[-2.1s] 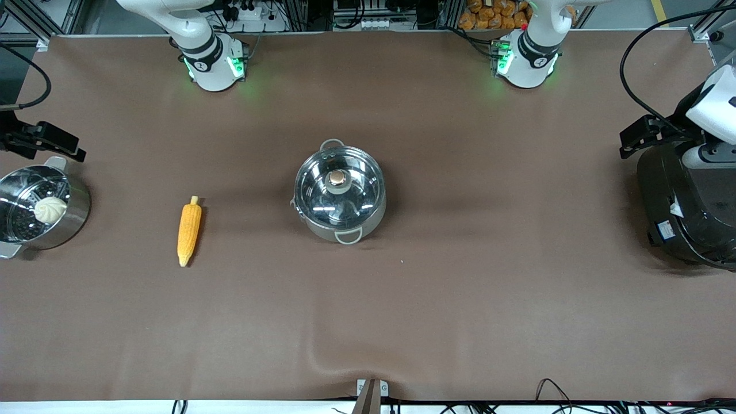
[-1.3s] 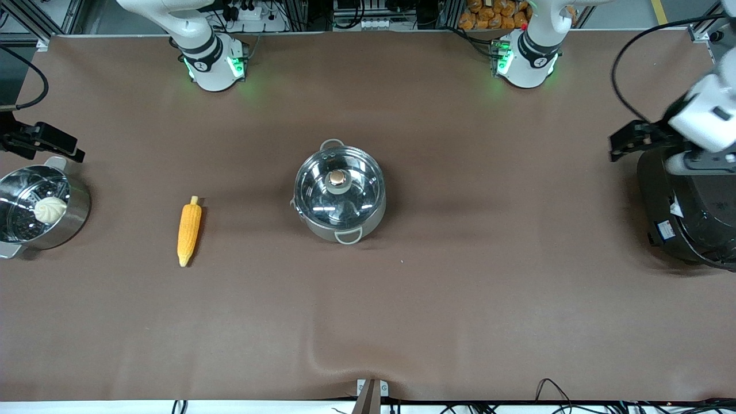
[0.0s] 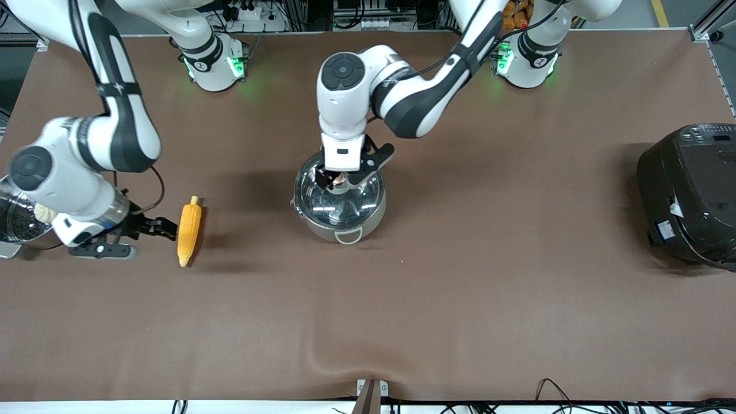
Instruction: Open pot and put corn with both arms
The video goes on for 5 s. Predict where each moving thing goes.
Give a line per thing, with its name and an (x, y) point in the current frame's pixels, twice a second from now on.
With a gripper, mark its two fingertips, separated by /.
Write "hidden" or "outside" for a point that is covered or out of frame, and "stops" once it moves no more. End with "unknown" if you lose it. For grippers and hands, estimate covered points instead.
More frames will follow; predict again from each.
yellow corn cob: (189, 231) (189, 231) (189, 231) (189, 231) (189, 231) (187, 232) (183, 233) (188, 226) (196, 216) (237, 197) (298, 177)
glass pot lid with knob: (338, 186) (338, 186) (338, 186) (338, 186) (338, 186) (338, 186) (338, 186) (389, 194) (456, 203) (507, 212) (528, 214)
robot's left gripper: (330, 186)/(355, 164) (328, 191)/(351, 170) (331, 190)/(351, 170) (332, 189)/(351, 172) (331, 187)/(348, 171) (331, 187)/(346, 173) (331, 187)/(344, 175) (344, 177)/(358, 165) (432, 195)/(450, 183) (516, 220)/(534, 211) (528, 215)/(544, 209)
robot's right gripper: (137, 236)/(172, 237) (160, 234)/(191, 235) (177, 234)/(207, 233) (168, 237)/(198, 234) (172, 236)/(200, 233) (181, 237)/(194, 235) (179, 239)/(191, 238) (167, 238)/(179, 237) (167, 226)/(182, 225) (236, 202)/(250, 203) (288, 180)/(302, 182)

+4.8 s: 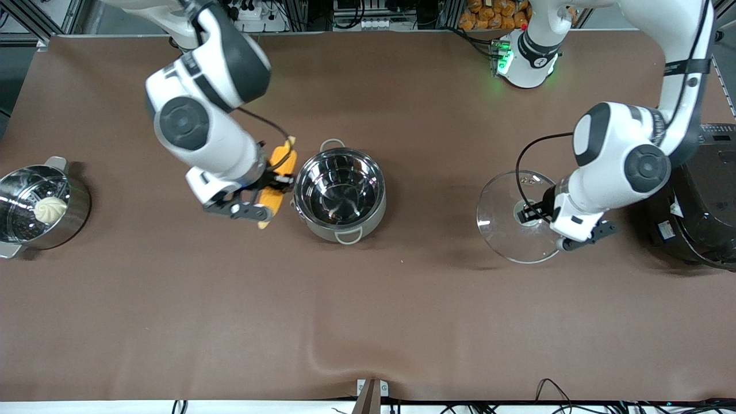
yellow corn cob: (276, 183) (321, 171) (339, 176) (342, 183) (343, 187) stops
robot's left gripper: (522, 219)/(539, 212) (530, 213)/(545, 207) (527, 210)/(542, 205) (527, 218)/(552, 208) (558, 226)/(590, 213) (602, 205)/(641, 194) (625, 169)/(671, 162) (629, 160)/(677, 156) (635, 160)/(683, 156) (629, 155)/(676, 152) (622, 155)/(671, 153)
robot's right gripper: (270, 187)/(284, 189) (313, 174)/(327, 177) (331, 176)/(344, 177) (338, 179)/(350, 181) (334, 189)/(349, 191) (321, 194)/(353, 199) (289, 199)/(323, 208) (147, 193)/(189, 197) (50, 190)/(96, 189) (29, 186)/(75, 184) (31, 181)/(77, 179)

